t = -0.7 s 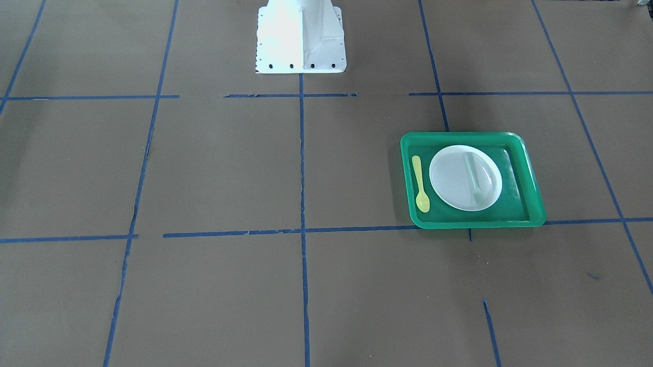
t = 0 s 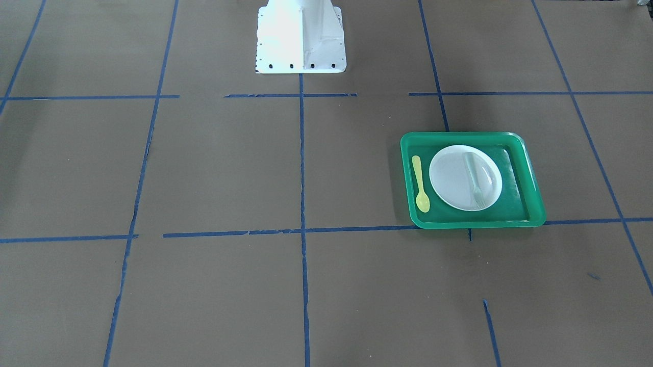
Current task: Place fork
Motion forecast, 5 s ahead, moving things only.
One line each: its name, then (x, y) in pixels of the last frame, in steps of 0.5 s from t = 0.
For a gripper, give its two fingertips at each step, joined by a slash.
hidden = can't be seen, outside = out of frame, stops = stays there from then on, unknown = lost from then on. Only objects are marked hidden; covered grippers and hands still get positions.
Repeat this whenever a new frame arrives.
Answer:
robot's left gripper: outside outside/(617, 132) (563, 156)/(529, 151) (504, 163)/(472, 161) (487, 168)/(469, 167) (481, 168)/(463, 167) (478, 171)/(461, 170) (479, 170)/(462, 169) stops

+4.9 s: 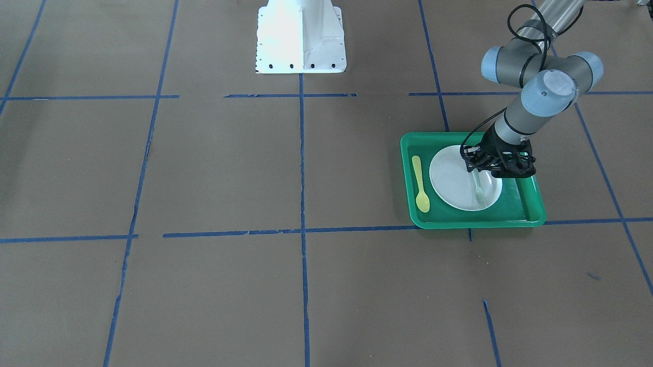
pale green plastic fork: (476, 178) (497, 182) (517, 186) (533, 190) (536, 191) (515, 182) (510, 180) stops
robot's left gripper: (474, 170)/(467, 170) (474, 168)/(467, 168) (501, 170)/(493, 170) (535, 173)/(527, 173) (530, 175)/(522, 175) (510, 166)/(502, 167) (510, 166)/(501, 166) (525, 162)/(494, 161) (579, 159)/(543, 156) outside/(639, 135) outside

